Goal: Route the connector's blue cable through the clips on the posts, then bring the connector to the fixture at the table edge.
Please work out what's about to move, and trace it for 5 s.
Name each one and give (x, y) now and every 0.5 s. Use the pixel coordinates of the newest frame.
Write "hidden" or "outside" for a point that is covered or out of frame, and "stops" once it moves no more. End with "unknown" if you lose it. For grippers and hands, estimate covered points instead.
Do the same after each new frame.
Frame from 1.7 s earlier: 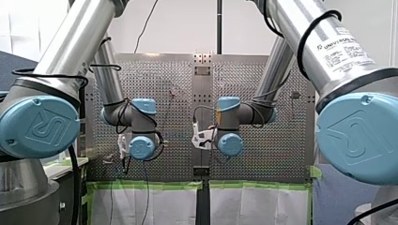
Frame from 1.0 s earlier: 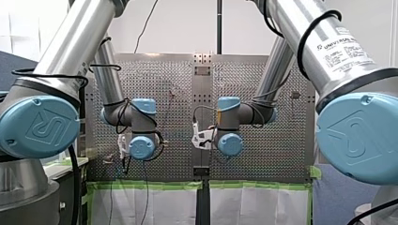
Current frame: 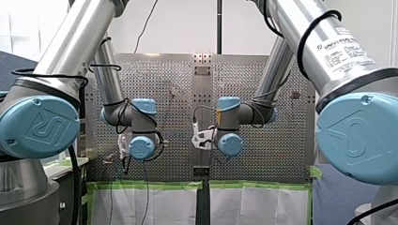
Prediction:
blue cable: (147, 174) (147, 174) (147, 175) (148, 176) (150, 176) (150, 175) (150, 173) (150, 166) (149, 158) (147, 155) (146, 153)
small cable connector: (216, 137) (217, 138) (218, 143) (218, 149) (218, 145) (218, 135) (218, 125) (220, 114) (222, 103) (222, 98) (222, 97)
robot's left gripper: (156, 137) (156, 137) (157, 137) (157, 137) (158, 144) (157, 153) (156, 143) (158, 124) (156, 102) (154, 95) (153, 95)
robot's right gripper: (213, 133) (213, 133) (216, 143) (216, 146) (216, 147) (217, 146) (213, 126) (214, 105) (218, 103) (217, 97) (216, 93)

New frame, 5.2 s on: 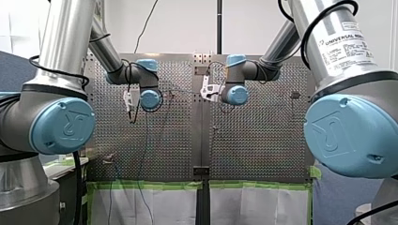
blue cable: (146, 153) (146, 153) (146, 153) (146, 153) (146, 152) (146, 152) (147, 152) (149, 152) (149, 152) (152, 152) (156, 152)
robot's left gripper: (153, 93) (154, 95) (153, 95) (155, 99) (155, 95) (155, 93) (155, 96) (157, 97) (155, 101) (160, 97) (161, 101)

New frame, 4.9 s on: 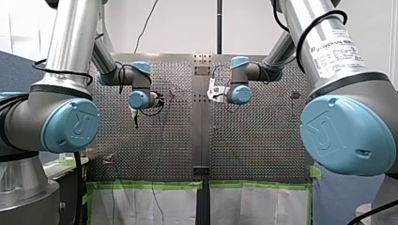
robot's left gripper: (161, 100) (162, 95) (162, 95) (163, 95) (164, 95) (166, 95) (166, 95) (170, 97) (176, 93) (186, 90) (186, 94)

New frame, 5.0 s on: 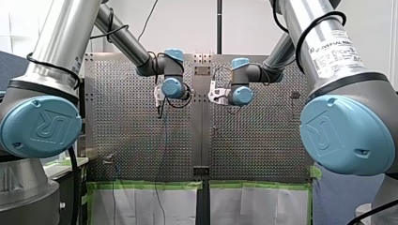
small cable connector: (226, 97) (226, 98) (227, 98) (227, 98) (227, 98) (227, 98) (227, 99) (227, 100) (228, 101) (228, 105) (229, 109)
robot's left gripper: (186, 94) (184, 92) (179, 91) (180, 90) (181, 92) (183, 91) (185, 91) (183, 91) (186, 96) (190, 106) (190, 110)
robot's right gripper: (223, 99) (222, 99) (223, 100) (223, 100) (223, 100) (223, 100) (223, 100) (225, 101) (225, 104) (226, 109) (227, 114)

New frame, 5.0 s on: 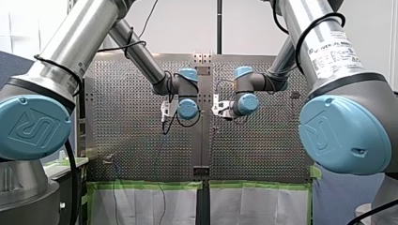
small cable connector: (229, 109) (233, 115) (237, 121) (241, 127) (244, 130) (247, 132) (249, 131) (252, 131) (255, 131) (257, 131) (258, 130)
robot's left gripper: (190, 110) (195, 122) (196, 127) (198, 128) (199, 128) (201, 131) stops
robot's right gripper: (227, 114) (231, 123) (238, 127) (242, 131) (244, 136) (246, 134) (247, 132) (251, 132) (251, 131) (254, 130) (255, 129)

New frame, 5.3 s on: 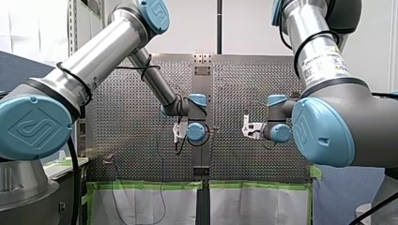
robot's left gripper: (202, 129) (200, 128) (200, 128) (202, 132) (202, 129) (202, 126) (202, 125) (207, 128) (209, 132) (212, 129) (214, 129)

